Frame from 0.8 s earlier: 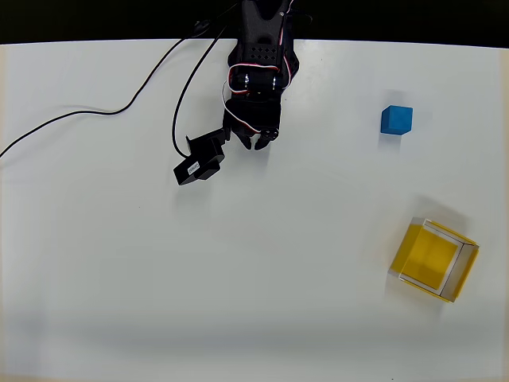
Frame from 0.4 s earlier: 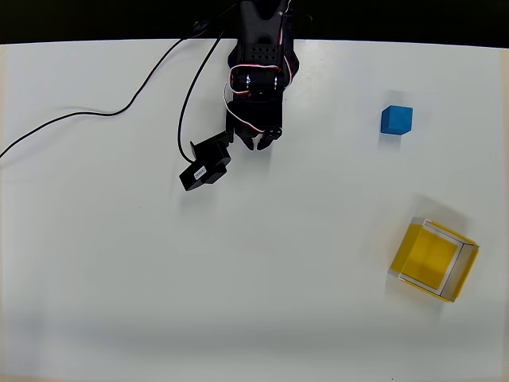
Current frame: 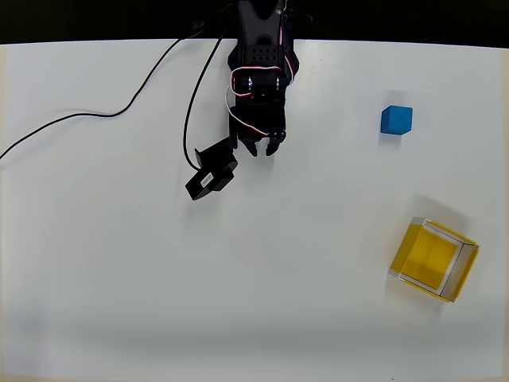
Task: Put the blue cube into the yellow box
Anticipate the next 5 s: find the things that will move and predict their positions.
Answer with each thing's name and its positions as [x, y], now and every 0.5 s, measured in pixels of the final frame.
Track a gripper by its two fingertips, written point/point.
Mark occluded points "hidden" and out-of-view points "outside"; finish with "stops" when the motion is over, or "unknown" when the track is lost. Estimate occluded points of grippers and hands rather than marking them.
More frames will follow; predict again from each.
blue cube: [396, 120] [396, 120] [396, 120] [396, 120] [396, 120] [397, 124] [397, 130] [398, 135] [408, 171] [419, 208] [425, 240]
gripper: [257, 155]/[264, 155] [309, 183]/[332, 178] [359, 141]/[402, 119] [371, 114]/[402, 82] [376, 123]/[403, 90] [378, 139]/[403, 105] [385, 144]/[404, 114] [390, 147]/[401, 129] [387, 166]/[398, 149] [404, 219]/[416, 201] [425, 260]/[437, 242]

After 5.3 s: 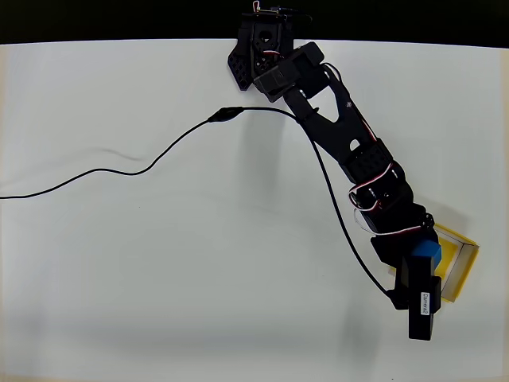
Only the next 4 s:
blue cube: [425, 255] [427, 263] [436, 274] stops
gripper: [422, 272]/[435, 255] [422, 276]/[437, 261] [425, 279]/[452, 258] [421, 295]/[437, 281] [287, 299]/[290, 298] [254, 234]/[254, 234] [254, 183]/[254, 183] [255, 148]/[255, 148] [254, 147]/[254, 147]

